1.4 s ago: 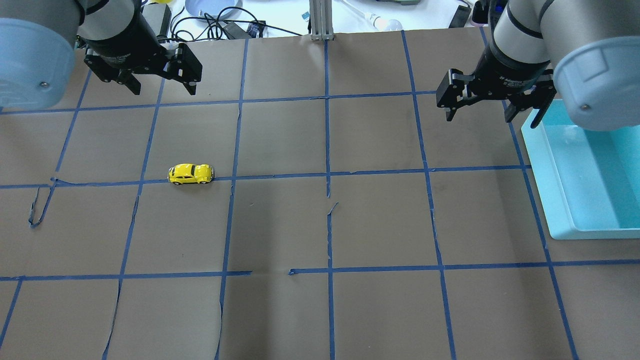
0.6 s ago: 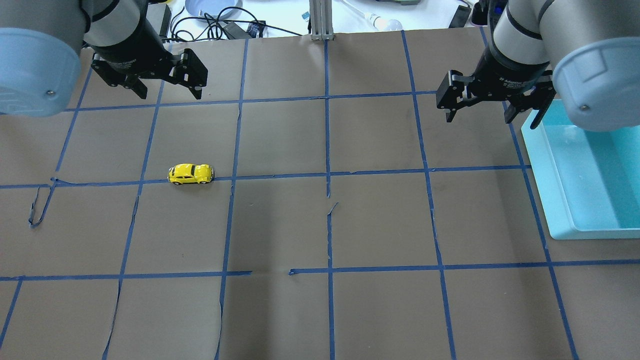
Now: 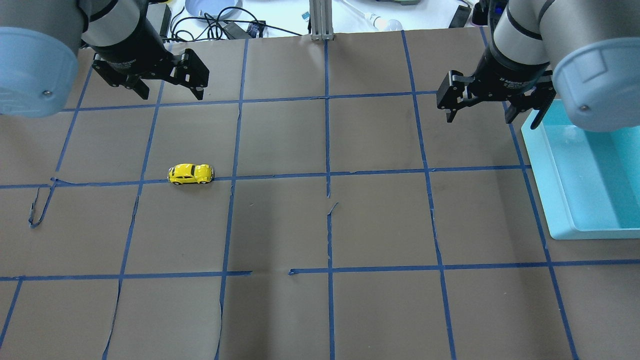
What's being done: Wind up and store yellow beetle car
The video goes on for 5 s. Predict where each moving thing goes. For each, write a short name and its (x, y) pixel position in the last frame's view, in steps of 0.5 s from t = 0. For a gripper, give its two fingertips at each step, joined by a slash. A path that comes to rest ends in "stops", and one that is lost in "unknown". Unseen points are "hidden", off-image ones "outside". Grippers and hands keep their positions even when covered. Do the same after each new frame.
robot's left gripper: (150, 95)/(200, 95) (147, 95)/(198, 95) (147, 94)/(197, 94) (147, 97)/(197, 96) (155, 100)/(194, 117) (168, 114)/(180, 144) (184, 122)/(184, 154) (189, 137)/(183, 168) (185, 150)/(181, 179) (187, 155)/(183, 182) (188, 155)/(185, 182)

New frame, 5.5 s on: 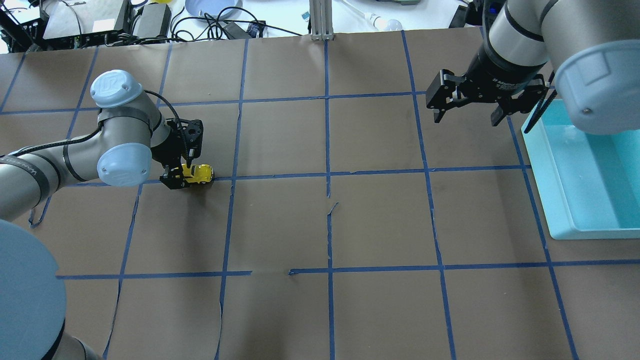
yellow beetle toy car: (191, 174) (191, 175) (184, 177) (175, 178) (164, 179) (153, 180) (141, 181) (136, 182) (137, 181) (227, 174) (321, 166)
robot's left gripper: (190, 159)/(187, 185) (191, 166)/(188, 187) (184, 171)/(183, 186) (171, 172)/(168, 186) (155, 174)/(152, 188) (146, 175)/(142, 189) (141, 176)/(137, 191) (137, 177)/(134, 192) (136, 172)/(132, 193) (135, 167)/(129, 195) (146, 153)/(146, 181)

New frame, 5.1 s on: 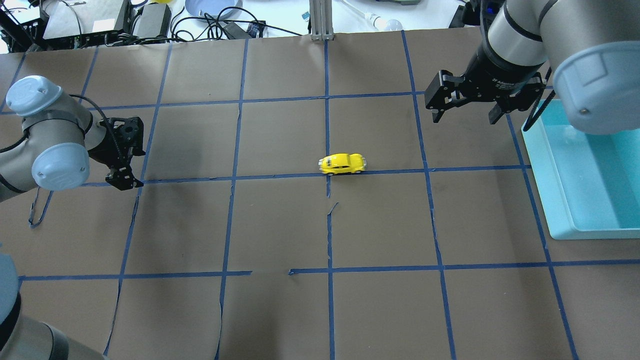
yellow beetle toy car: (342, 164) (500, 151) (501, 151) (501, 150) (502, 150) (502, 150) (502, 150) (502, 150) (502, 151) (500, 148) (499, 110)
robot's left gripper: (152, 147)/(155, 176) (170, 121)/(184, 146) (158, 110)/(184, 130) (143, 102)/(183, 115) (137, 108)/(189, 115) (128, 114)/(185, 114) (120, 103)/(178, 102) (113, 114)/(172, 111) (111, 120)/(170, 115) (119, 129)/(177, 125) (121, 126)/(178, 122)
robot's right gripper: (437, 117)/(489, 119) (439, 116)/(491, 118) (442, 119)/(494, 120) (451, 117)/(494, 105) (489, 134)/(515, 108) (503, 138)/(513, 107) (501, 146)/(504, 115) (500, 159)/(501, 130) (501, 163)/(502, 139) (501, 153)/(502, 138) (493, 116)/(494, 100)

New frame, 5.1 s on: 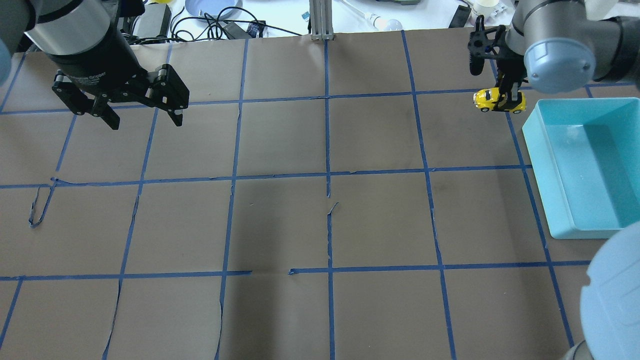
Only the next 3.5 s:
yellow beetle toy car: (499, 100) (565, 105) (605, 145) (593, 169) (589, 178) (586, 184) stops
robot's left gripper: (121, 126)/(178, 122) (122, 127)/(179, 123) (122, 128)/(180, 124) (123, 128)/(180, 124) (124, 128)/(181, 124) (125, 128)/(182, 124) (124, 128)/(181, 125) (141, 123)/(196, 116)
robot's right gripper: (500, 109)/(500, 93) (575, 112)/(572, 96) (612, 160)/(606, 144) (599, 179)/(594, 163) (614, 166)/(608, 132) (606, 148)/(627, 115) (555, 113)/(602, 100) (503, 96)/(556, 96)

